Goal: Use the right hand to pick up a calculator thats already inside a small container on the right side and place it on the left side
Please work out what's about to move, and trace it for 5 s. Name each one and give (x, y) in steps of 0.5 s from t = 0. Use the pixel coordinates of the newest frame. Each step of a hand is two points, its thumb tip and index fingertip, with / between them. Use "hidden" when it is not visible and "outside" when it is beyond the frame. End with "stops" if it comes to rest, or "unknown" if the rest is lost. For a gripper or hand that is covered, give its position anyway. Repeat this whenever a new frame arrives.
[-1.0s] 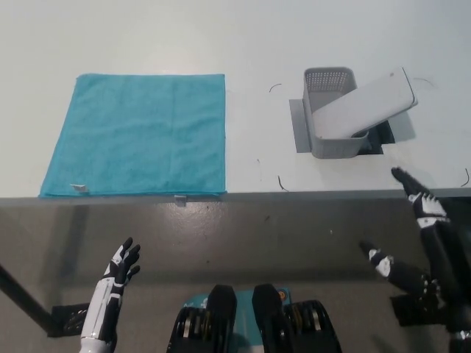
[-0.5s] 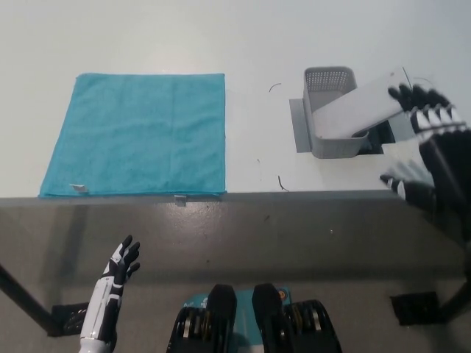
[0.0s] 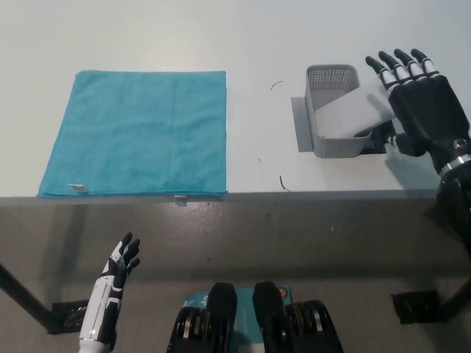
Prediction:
light grey calculator: (364, 105) (364, 105) (364, 105) (365, 104) (365, 93) (362, 39) (342, 22) (265, 34) (187, 58) (153, 88) (140, 117)
left robot hand: (139, 260)/(131, 233) (138, 260)/(130, 234) (138, 264)/(131, 238) (138, 267)/(131, 240) (138, 267)/(130, 240) (138, 265)/(131, 239) (139, 265)/(132, 239) (139, 265)/(132, 238) (140, 267)/(134, 240) (141, 272)/(136, 246) (141, 289)/(140, 256)
right robot hand: (388, 139)/(367, 59) (374, 135)/(359, 71) (365, 129)/(356, 72) (359, 126)/(362, 83) (363, 115)/(365, 73) (370, 63)/(367, 23) (349, 46)/(347, 5) (279, 59)/(270, 16) (208, 80)/(194, 38) (175, 107)/(162, 69) (159, 132)/(150, 99)

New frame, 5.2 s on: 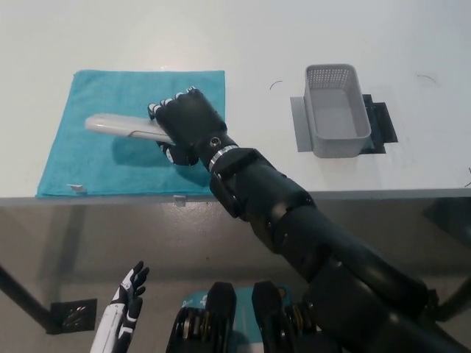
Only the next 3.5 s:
light grey calculator: (141, 129) (191, 133) (192, 130) (196, 146) stops
left robot hand: (141, 299)/(142, 261) (148, 299)/(150, 263) (151, 301)/(152, 263) (152, 300)/(153, 264) (153, 297)/(154, 263) (155, 285)/(156, 253) (159, 261)/(159, 229) (160, 241)/(161, 209)
right robot hand: (158, 142)/(150, 111) (199, 146)/(185, 80) (193, 125)/(190, 59) (208, 105)/(214, 54) (274, 129)/(290, 64) (332, 133)/(359, 66) (378, 129)/(418, 49) (369, 232)/(414, 140)

